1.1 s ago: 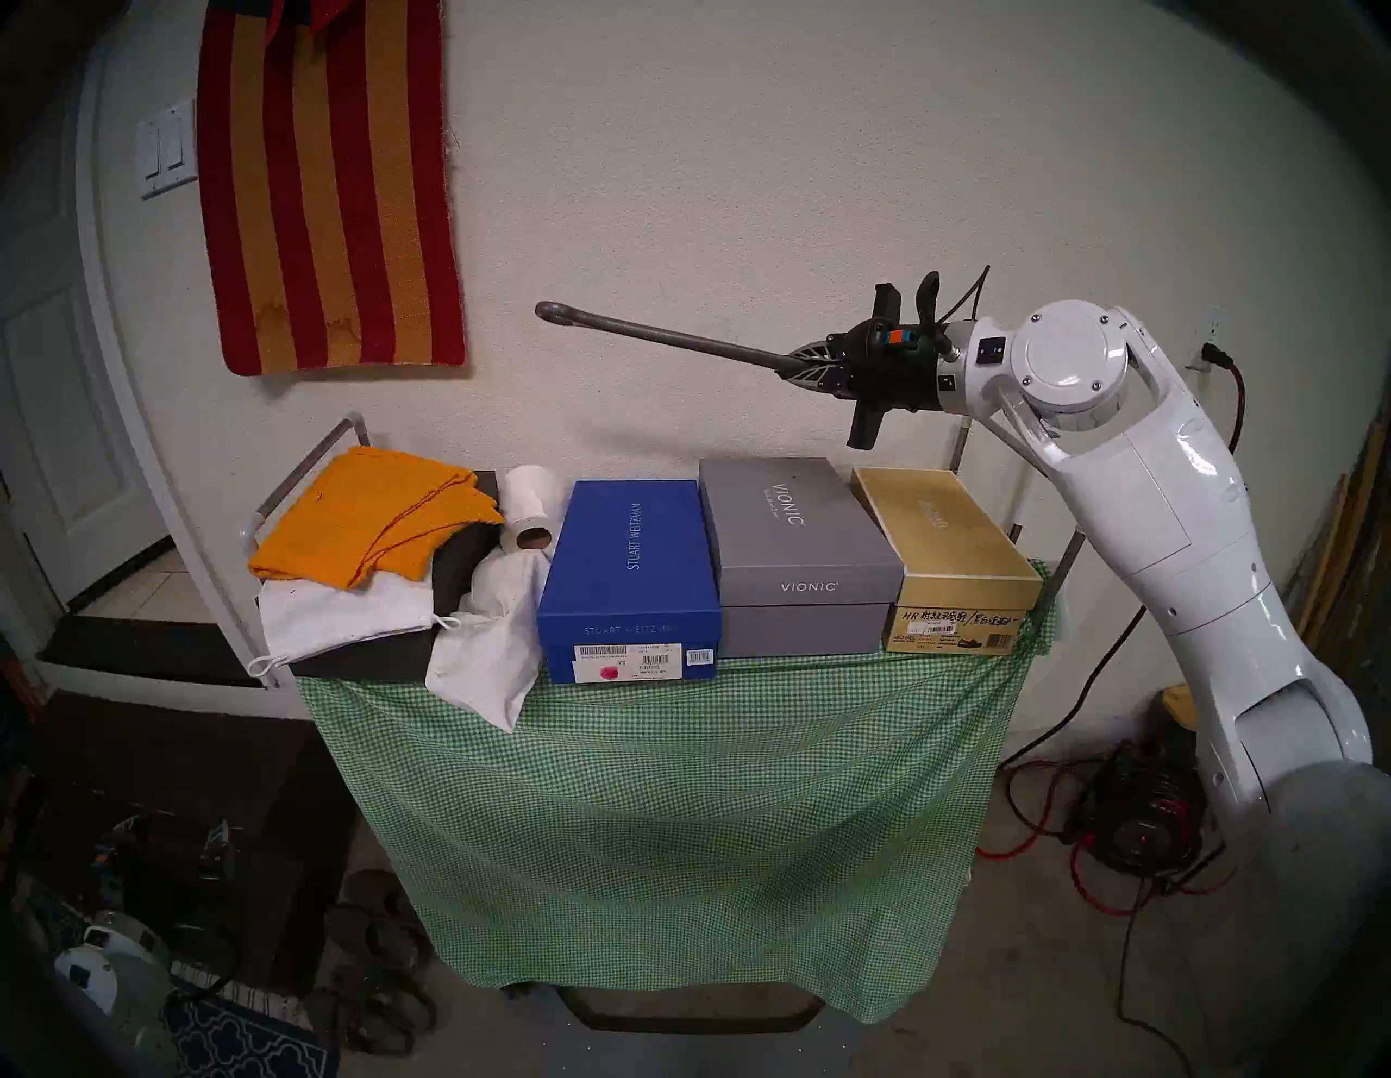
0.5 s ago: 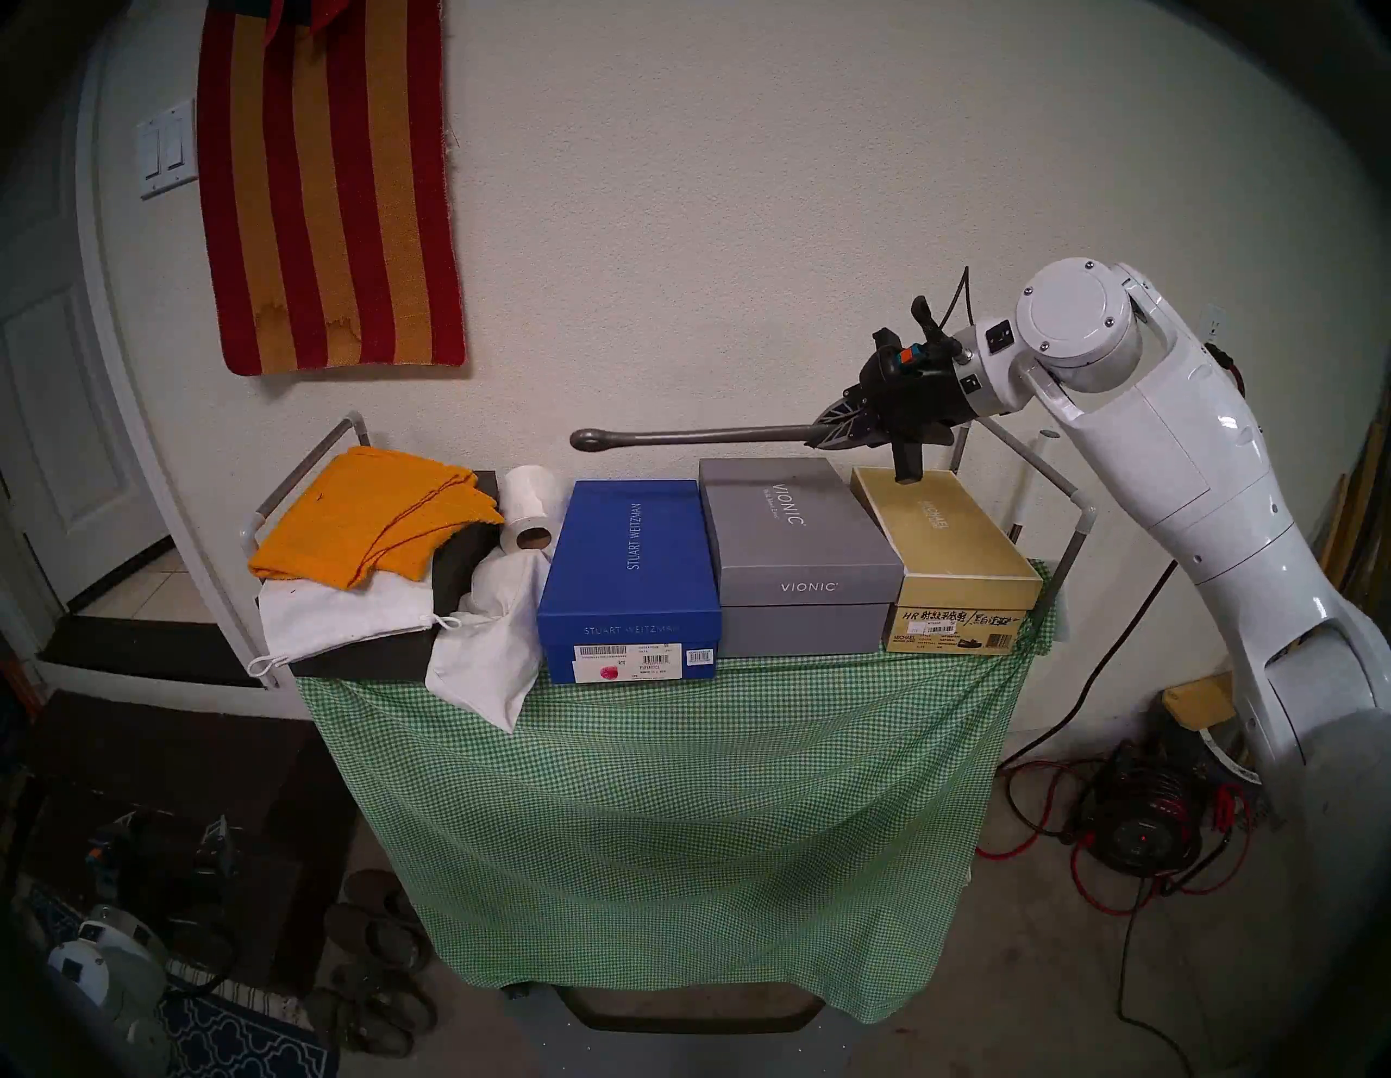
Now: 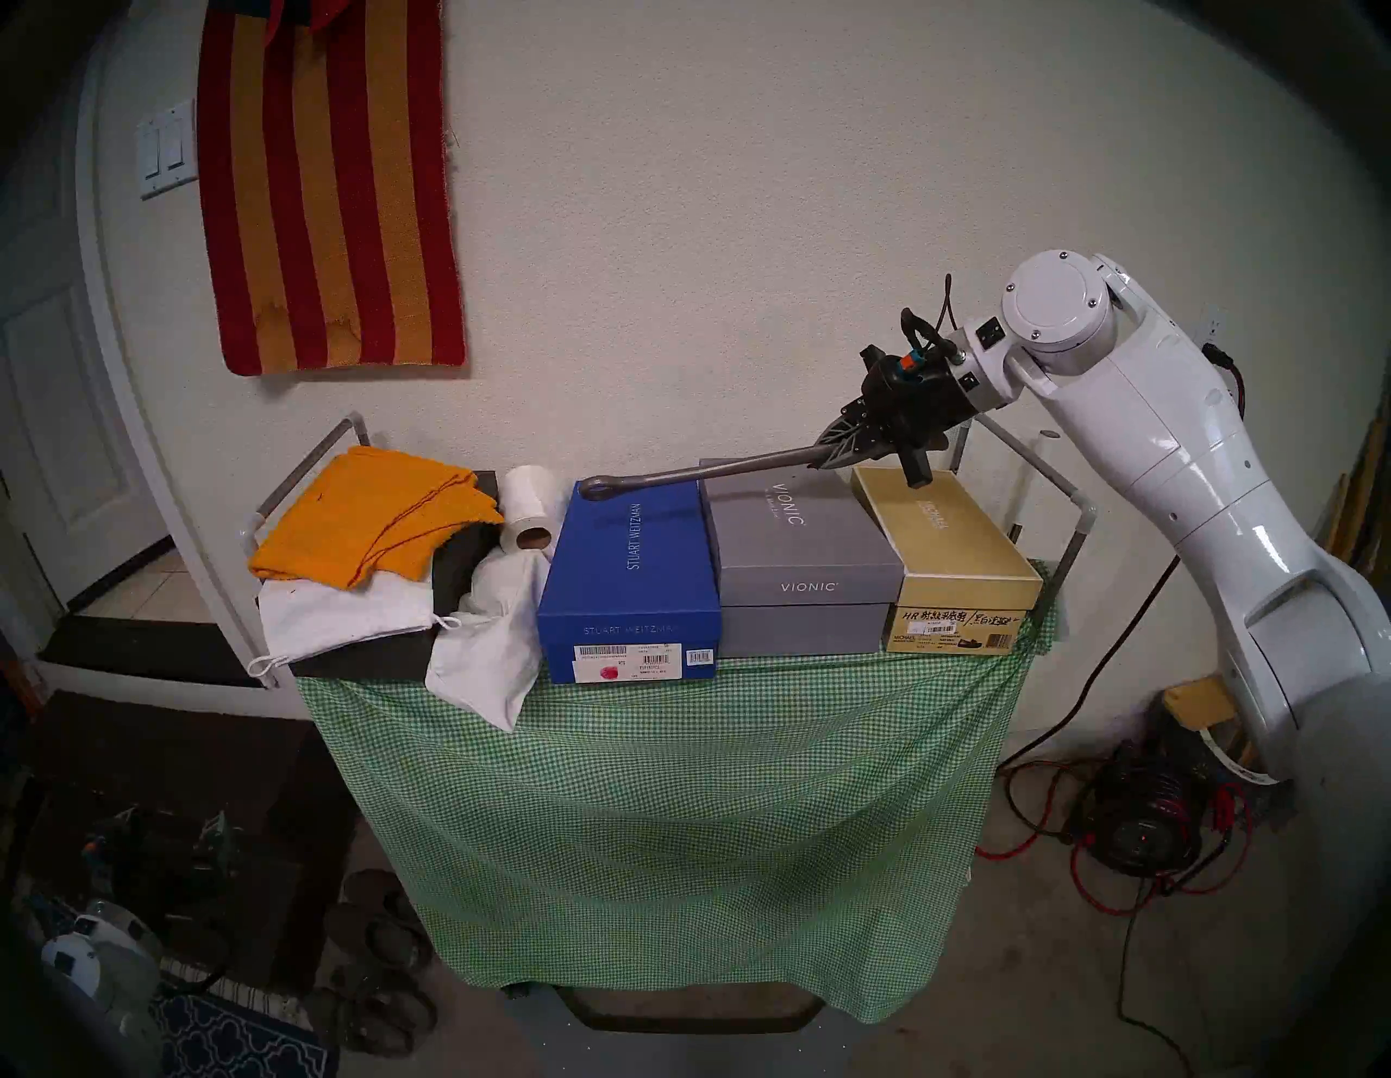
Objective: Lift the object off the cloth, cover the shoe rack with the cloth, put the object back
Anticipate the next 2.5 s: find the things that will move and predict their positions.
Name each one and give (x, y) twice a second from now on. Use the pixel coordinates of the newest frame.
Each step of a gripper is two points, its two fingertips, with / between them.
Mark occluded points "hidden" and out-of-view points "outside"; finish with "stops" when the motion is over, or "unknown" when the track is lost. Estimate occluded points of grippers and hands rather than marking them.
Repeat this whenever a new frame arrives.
long gray metal bar: (756, 461) (760, 462) (785, 482) (793, 498) stops
robot's right gripper: (817, 458)/(818, 463) (813, 461)/(815, 466) (833, 477)/(834, 482) (828, 448)/(836, 494) (817, 381)/(822, 444) (817, 298)/(817, 301)

